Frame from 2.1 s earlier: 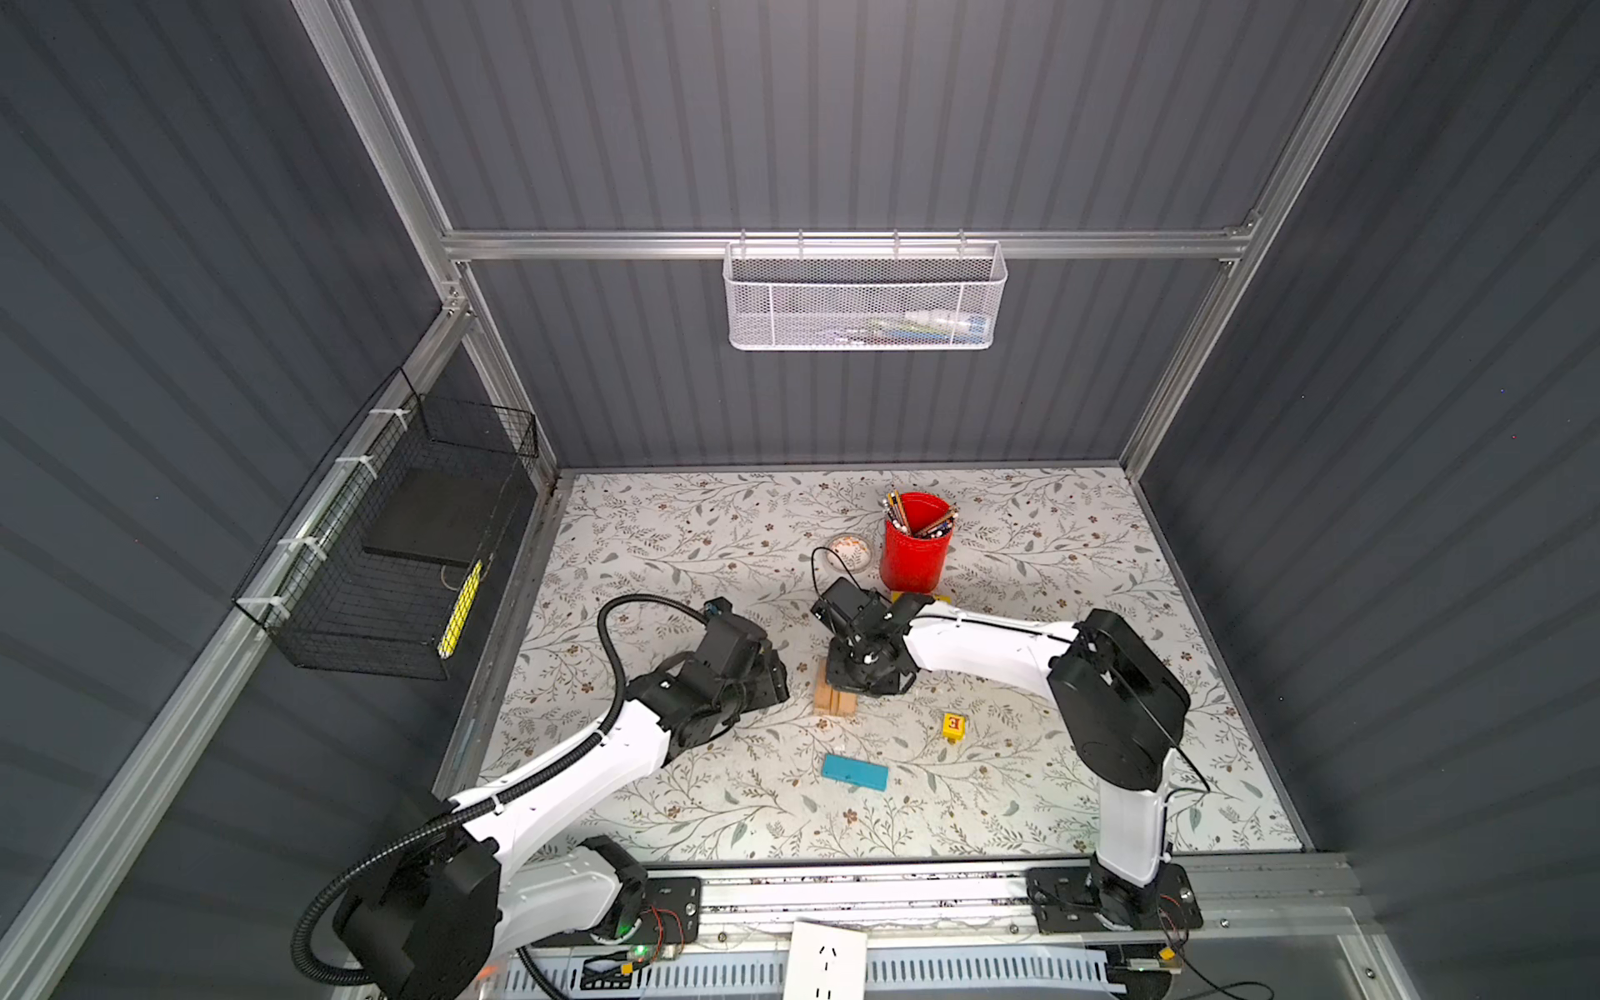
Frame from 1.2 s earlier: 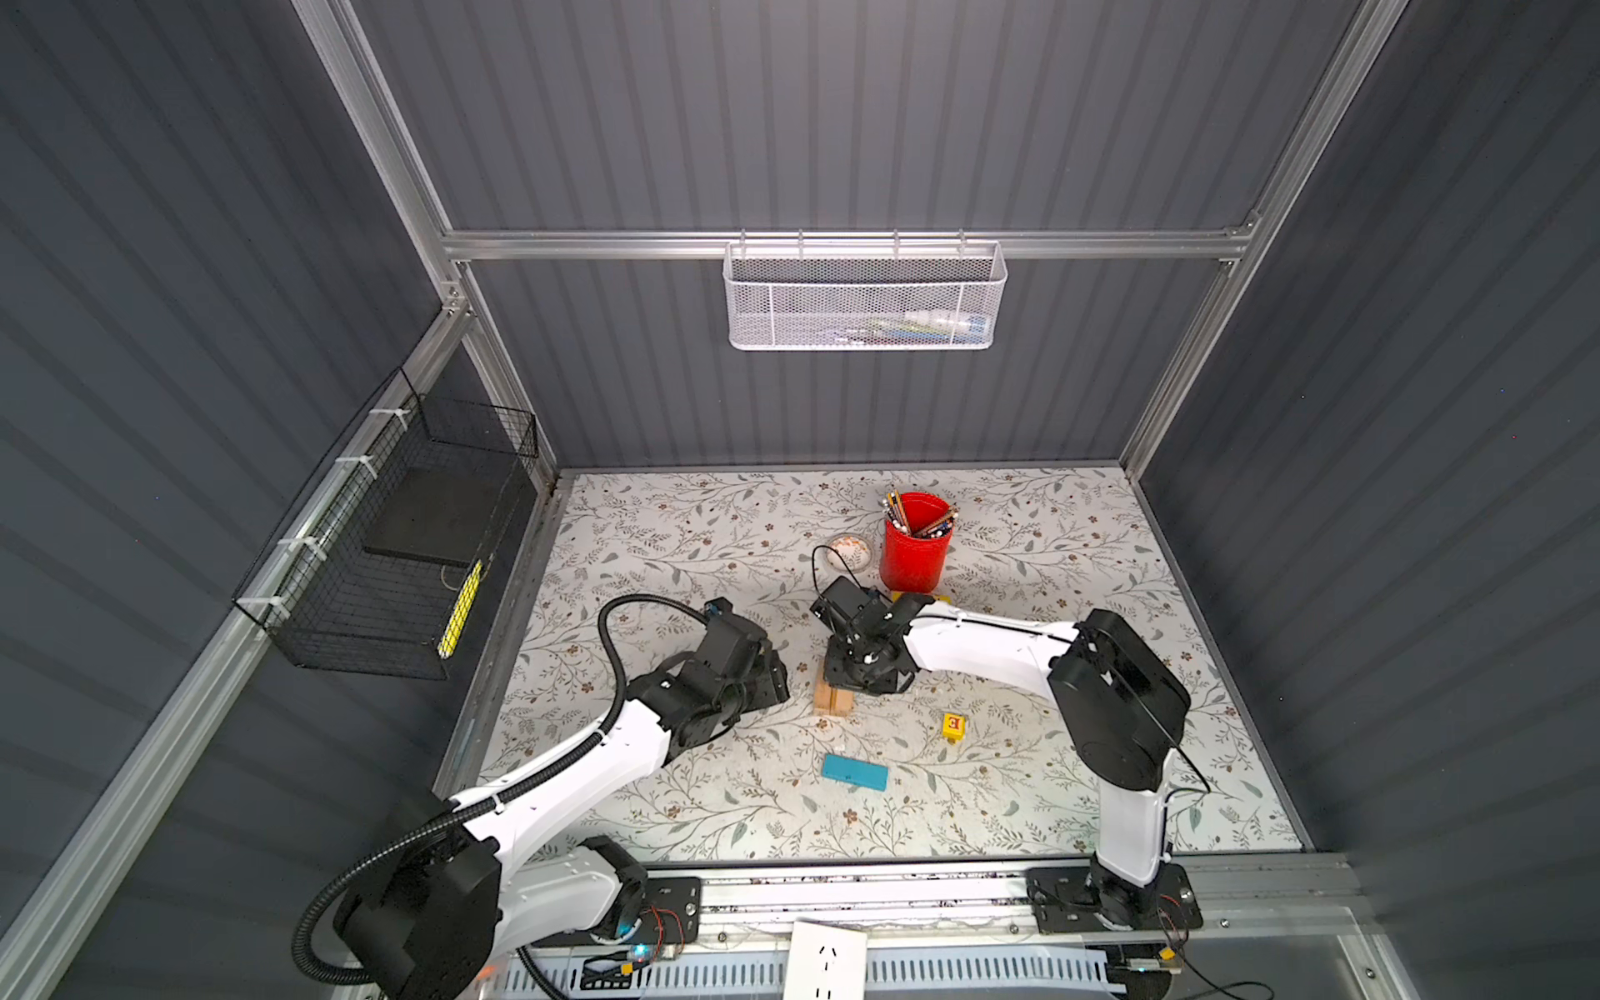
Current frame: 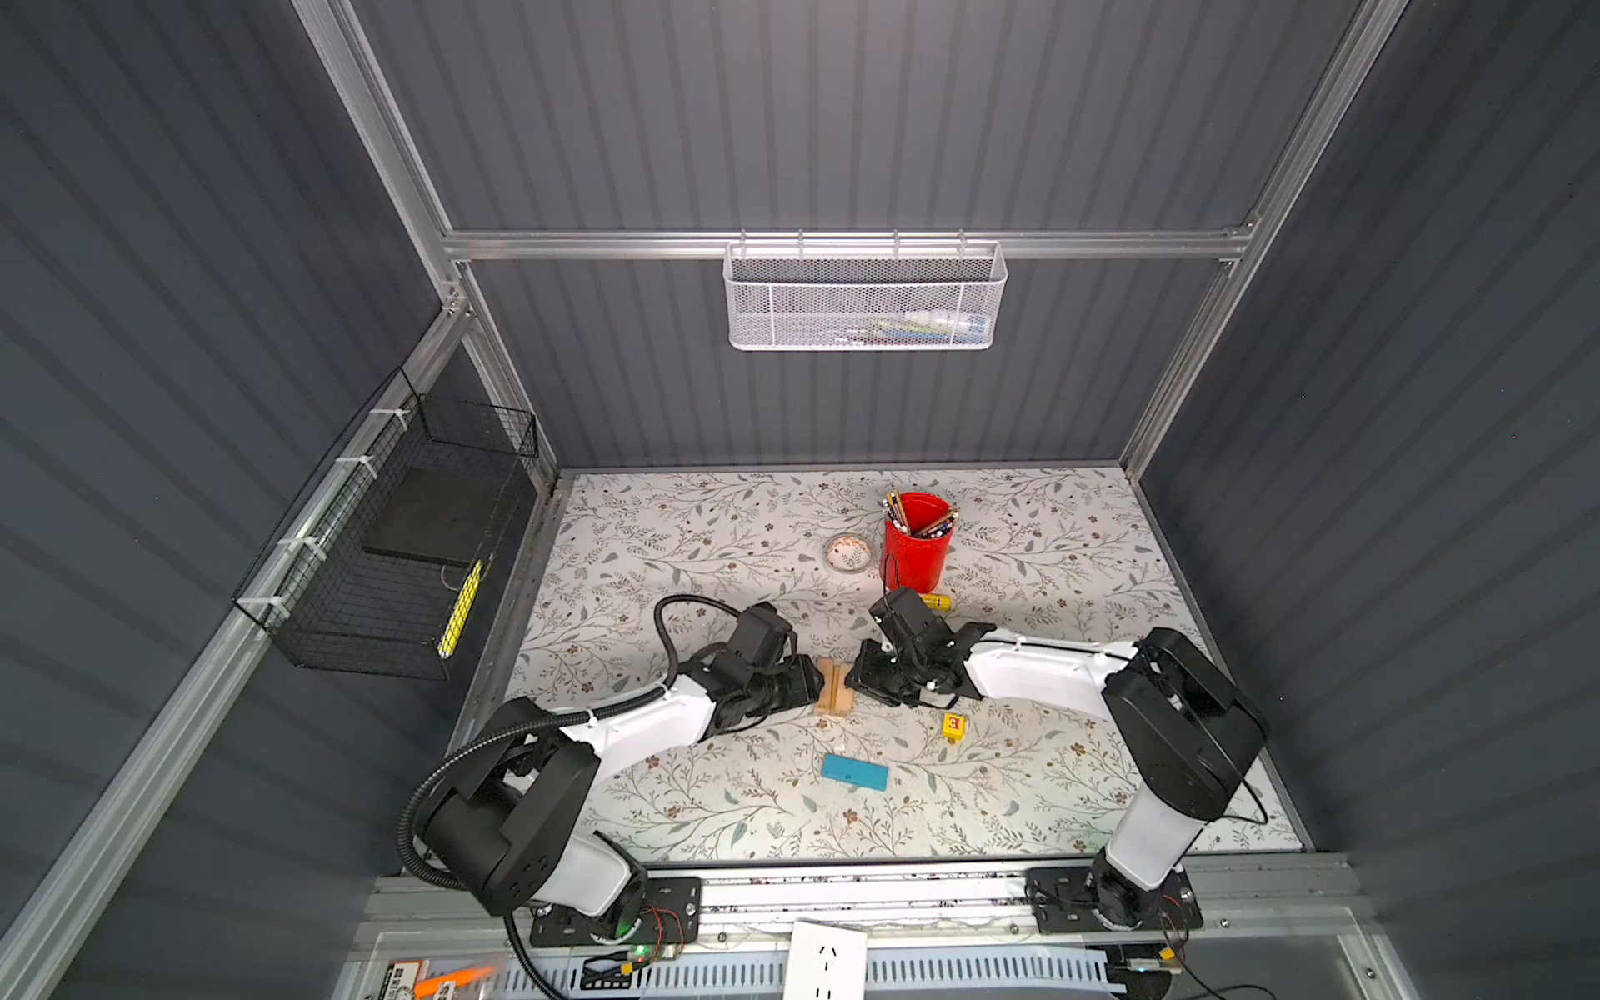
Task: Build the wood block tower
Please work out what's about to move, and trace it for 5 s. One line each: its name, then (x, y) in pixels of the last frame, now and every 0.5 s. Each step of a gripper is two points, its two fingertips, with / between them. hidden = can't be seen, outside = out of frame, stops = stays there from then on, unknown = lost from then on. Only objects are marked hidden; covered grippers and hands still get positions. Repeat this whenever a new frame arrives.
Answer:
robot's right gripper: (845, 682)/(858, 688) (843, 682)/(852, 687) (841, 681)/(850, 686) (839, 679)/(850, 684) (834, 687)/(847, 691) (839, 715)/(852, 717) (841, 721)/(854, 723) (845, 715)/(860, 714) (840, 700)/(856, 702) stops

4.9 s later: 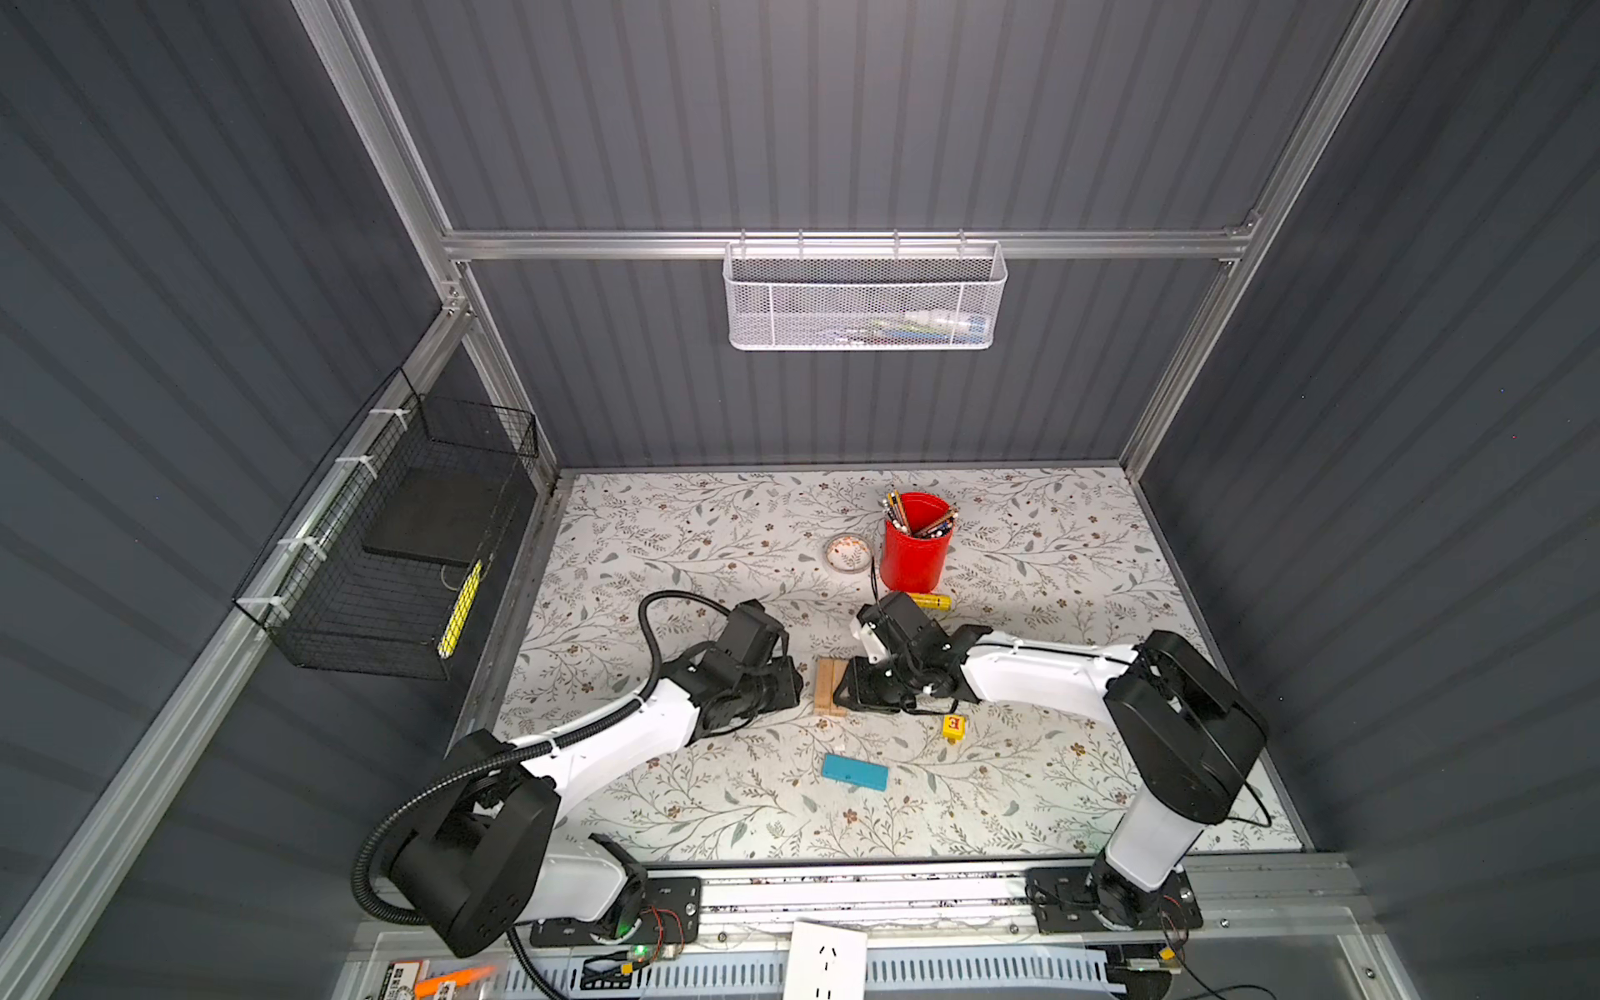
teal rectangular block: (855, 772) (855, 772) (855, 772) (853, 772) (852, 774) (852, 773) (842, 723) (848, 672) (839, 675) stops
robot's left gripper: (781, 687)/(802, 683) (766, 686)/(793, 681) (735, 692)/(767, 685) (726, 695)/(760, 687) (724, 694)/(758, 687) (719, 693)/(753, 685) (703, 684)/(738, 675) (707, 661)/(742, 651) stops
robot's right gripper: (833, 700)/(849, 702) (846, 754)/(875, 741) (845, 795)/(876, 760) (840, 797)/(863, 765) (843, 795)/(859, 773) (842, 790)/(855, 774) (819, 726)/(839, 718) (834, 669)/(854, 670) (827, 673)/(847, 676) stops

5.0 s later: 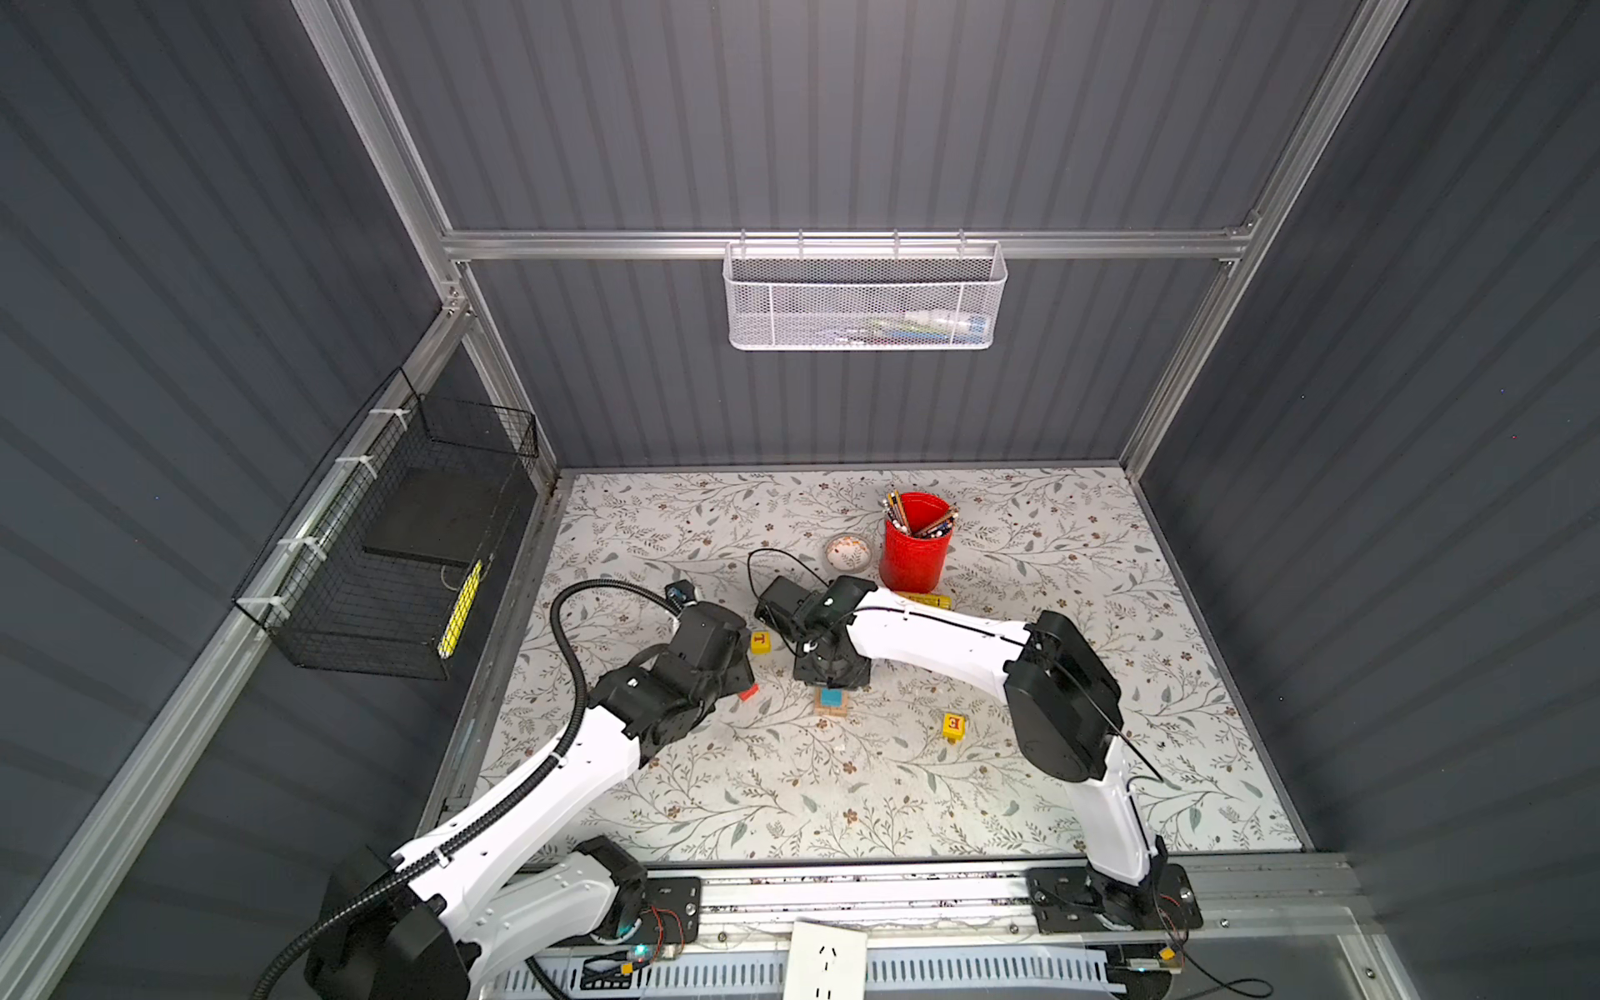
robot's left gripper: (704, 661)/(741, 650) (704, 662)/(741, 651) (704, 662)/(741, 651) (704, 662)/(740, 651) (704, 662)/(740, 651) (704, 662)/(740, 651) (703, 659)/(742, 648) (723, 664)/(766, 656) (757, 668)/(800, 664) stops
robot's right gripper: (822, 675)/(842, 677) (822, 679)/(842, 681) (822, 679)/(843, 680) (822, 675)/(841, 676) (822, 674)/(841, 676) (818, 672)/(842, 674) (836, 649)/(872, 651) (912, 699)/(961, 700) (926, 715)/(973, 722) (938, 721)/(966, 727) (941, 726)/(962, 729)

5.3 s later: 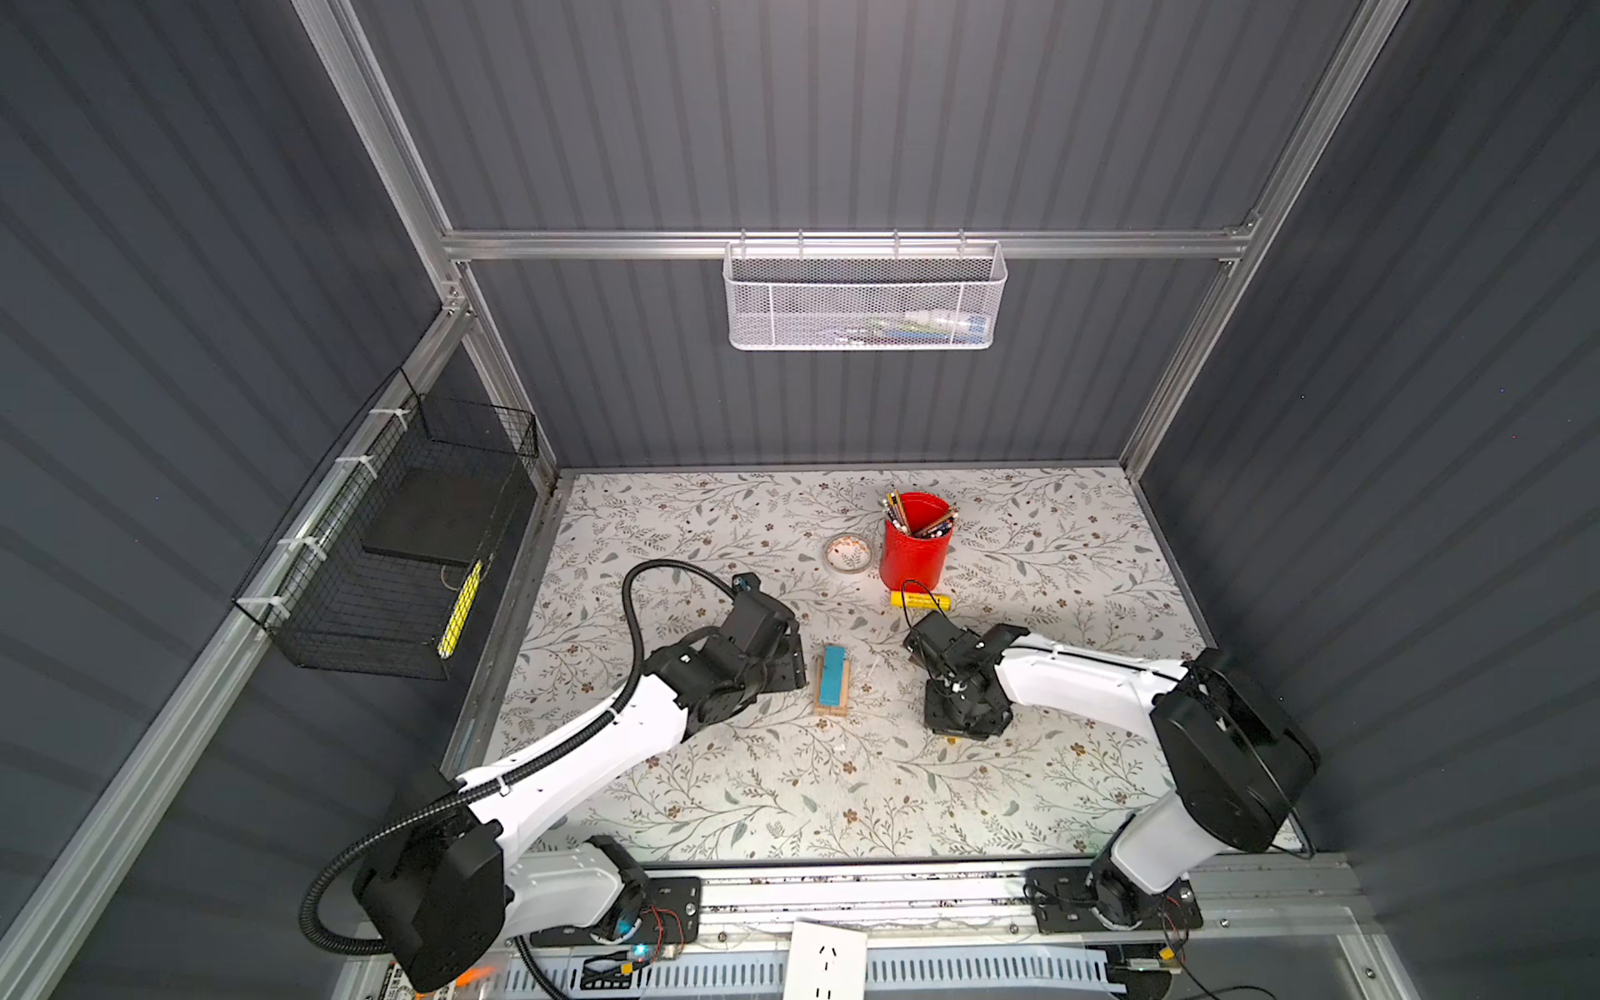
yellow letter cube: (952, 727) hidden hidden hidden hidden hidden hidden hidden hidden hidden (830, 672)
robot's left gripper: (756, 659)/(801, 655) (739, 654)/(787, 649) (709, 670)/(757, 661) (687, 684)/(736, 670) (685, 685)/(734, 671) (684, 685)/(734, 671) (684, 685)/(734, 671) (683, 685)/(733, 670) (683, 684)/(733, 670) (684, 686)/(733, 672) (705, 663)/(756, 652)
robot's right gripper: (941, 726)/(961, 729) (920, 698)/(940, 701) (859, 676)/(879, 678) (826, 669)/(846, 671) (824, 672)/(843, 674) (822, 670)/(841, 672) (821, 672)/(842, 674) (816, 678)/(843, 680) (818, 677)/(841, 680) (813, 673)/(846, 677) (849, 646)/(897, 653)

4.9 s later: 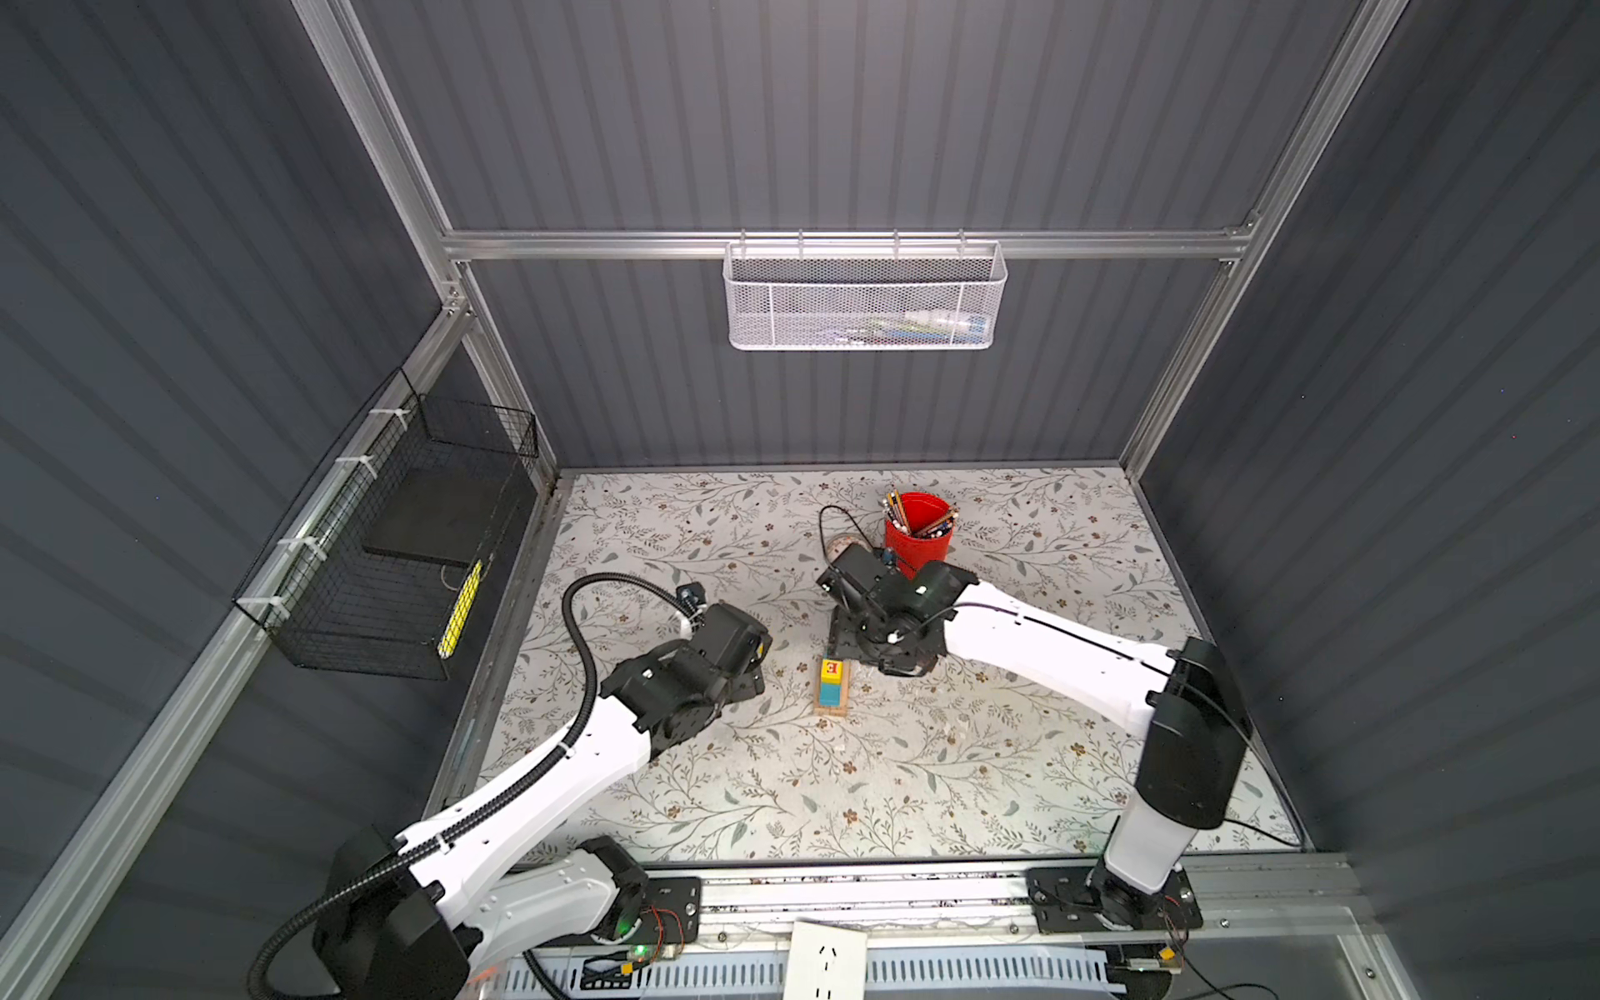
robot's left gripper: (696, 671)/(747, 659) (734, 643)/(785, 635) (748, 641)/(790, 636) (740, 643)/(772, 642) (752, 645)/(774, 644) (751, 647)/(770, 645) (750, 646)/(767, 644) (786, 647)/(804, 646) (825, 653)/(844, 654) (826, 663)/(844, 664) (826, 665)/(844, 666)
robot's right gripper: (836, 644)/(881, 652) (877, 669)/(932, 669) (870, 667)/(924, 657) (872, 657)/(926, 649) (872, 656)/(926, 649) (870, 655)/(923, 649) (872, 650)/(926, 645) (890, 648)/(943, 649) (916, 664)/(966, 671) stops

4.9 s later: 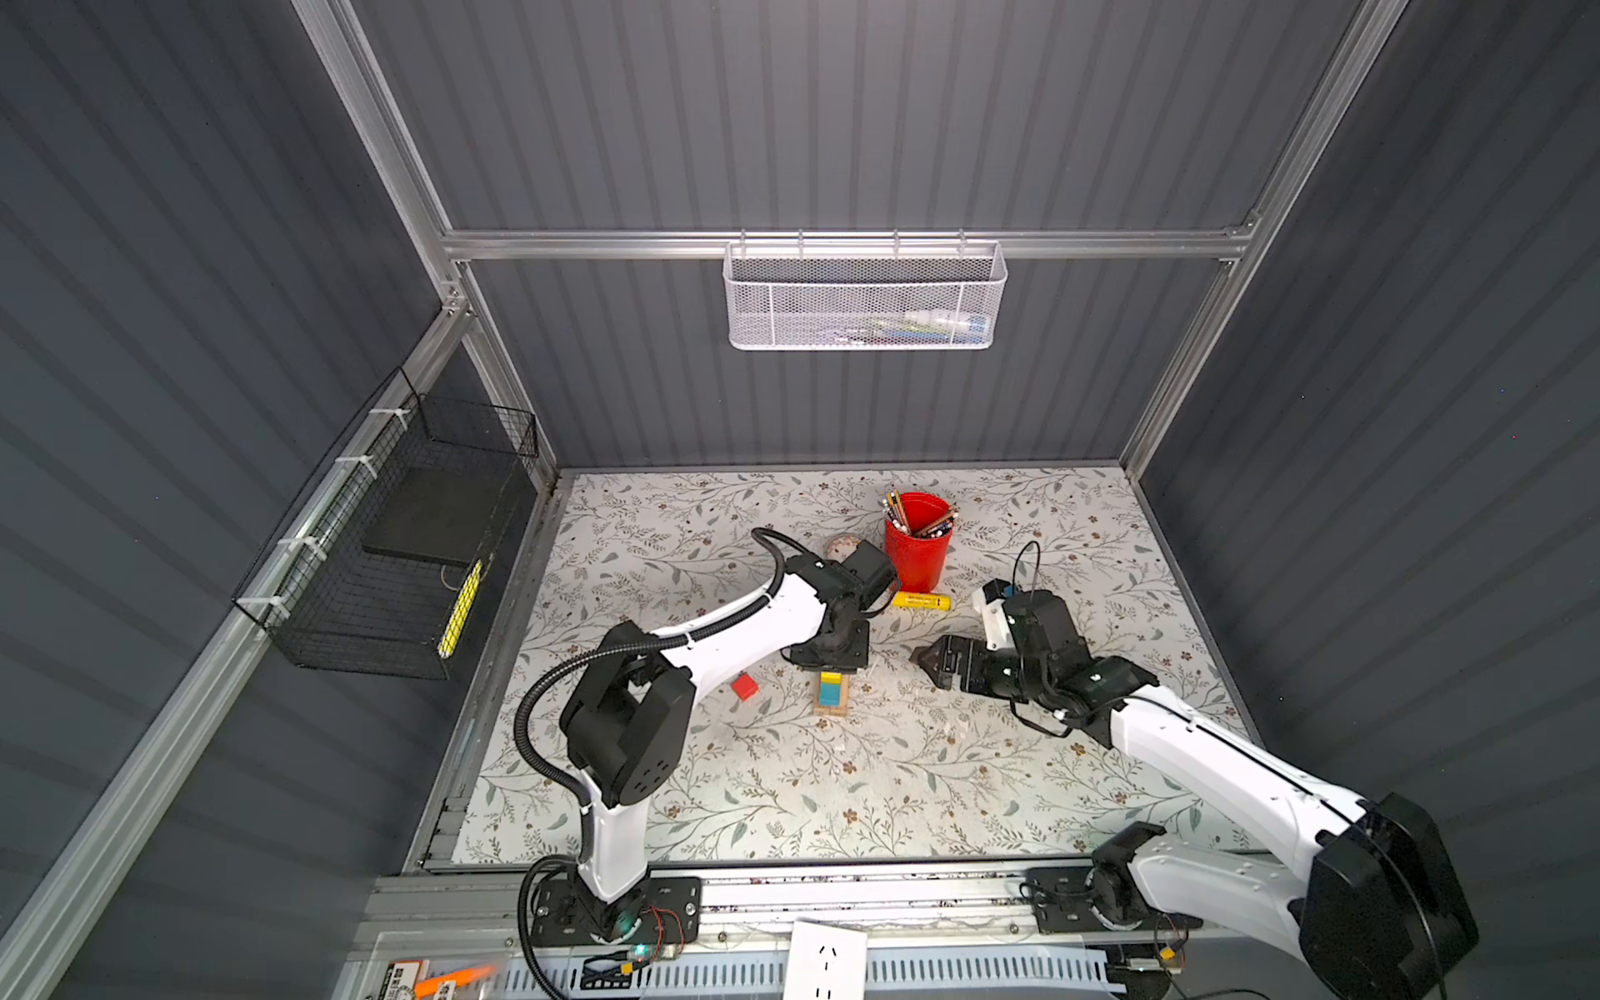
robot's left gripper: (826, 665)/(844, 666) (824, 667)/(842, 668) (822, 668)/(846, 670) (823, 670)/(848, 673) (825, 670)/(848, 673) (825, 671)/(846, 673) (823, 671)/(846, 673) (820, 656)/(853, 660) (771, 640)/(816, 634) (714, 699)/(759, 676) (724, 704)/(763, 678)
robot's right gripper: (919, 659)/(969, 669) (921, 659)/(970, 669) (923, 659)/(972, 670) (924, 658)/(973, 670) (924, 656)/(972, 668) (926, 657)/(974, 670) (926, 657)/(974, 670) (930, 652)/(978, 663) (907, 663)/(953, 660) (844, 700)/(888, 680) (838, 690)/(883, 667)

